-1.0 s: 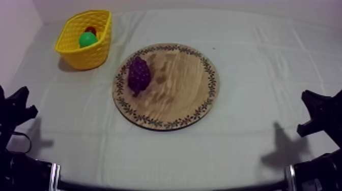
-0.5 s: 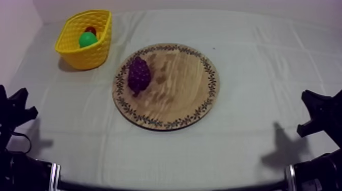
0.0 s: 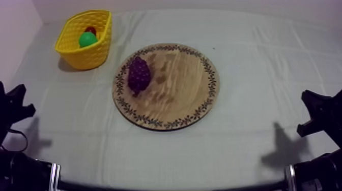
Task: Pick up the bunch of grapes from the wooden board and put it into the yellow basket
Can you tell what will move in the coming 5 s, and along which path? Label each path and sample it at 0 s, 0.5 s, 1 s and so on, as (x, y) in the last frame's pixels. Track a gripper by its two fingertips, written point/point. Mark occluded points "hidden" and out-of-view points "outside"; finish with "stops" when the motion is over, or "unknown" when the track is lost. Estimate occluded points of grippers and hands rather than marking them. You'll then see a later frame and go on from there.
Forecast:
robot's left gripper: (26, 89)/(26, 89) (17, 51)/(17, 51) (44, 7)/(44, 7) (84, 17)/(84, 17) (109, 31)/(109, 31) (112, 35)/(119, 35) (99, 44)/(136, 38) (104, 54)/(142, 50) (113, 69)/(149, 68) (123, 75)/(156, 74) (128, 77)/(157, 78)

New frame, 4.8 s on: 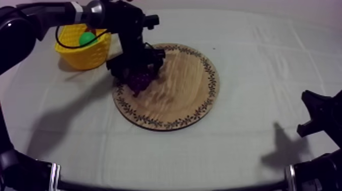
purple grape bunch: (139, 76) (141, 76) (107, 66) (74, 55) (71, 43) (74, 29) (76, 29) (77, 38) (77, 47) stops
robot's left gripper: (125, 77)/(157, 77) (132, 77)/(154, 78) (122, 66)/(145, 67) (74, 60)/(98, 60) (44, 15)/(67, 9) (64, 18)/(84, 14) (77, 34)/(96, 31) (68, 34)/(96, 29) (43, 14)/(61, 8) (15, 21)/(16, 20) (15, 68)/(15, 68)

